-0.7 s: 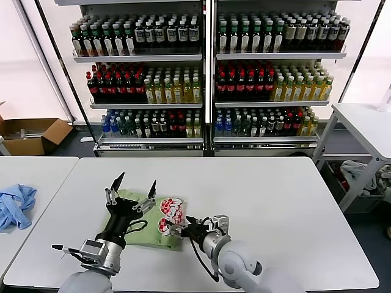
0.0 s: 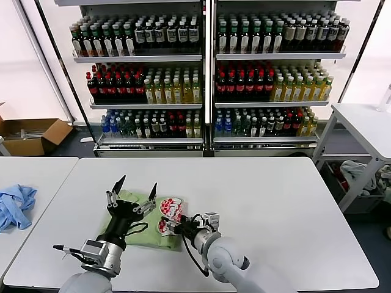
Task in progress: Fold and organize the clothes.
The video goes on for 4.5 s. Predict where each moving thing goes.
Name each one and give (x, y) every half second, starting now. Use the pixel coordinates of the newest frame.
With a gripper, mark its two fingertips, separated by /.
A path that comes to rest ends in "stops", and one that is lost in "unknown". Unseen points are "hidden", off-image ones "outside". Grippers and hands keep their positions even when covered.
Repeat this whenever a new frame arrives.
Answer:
folded green shirt with red print: (145, 220) (148, 219) (159, 217) (180, 214) (194, 212) stops
robot's left gripper: (125, 177)/(155, 184) (127, 179)/(156, 186) (126, 179)/(156, 186) (128, 179)/(157, 186) (129, 181)/(158, 187) (131, 184)/(160, 191) (125, 196)/(153, 201) (116, 205)/(144, 208) (113, 210)/(141, 212) (110, 214)/(139, 216)
robot's right gripper: (179, 221)/(162, 223) (174, 223)/(167, 224) (182, 217)/(177, 218) (208, 211)/(204, 212) (231, 203)/(221, 205) (263, 196)/(242, 199) (309, 198)/(284, 198) (331, 216)/(302, 215) (338, 223)/(307, 222) (336, 233)/(305, 232)

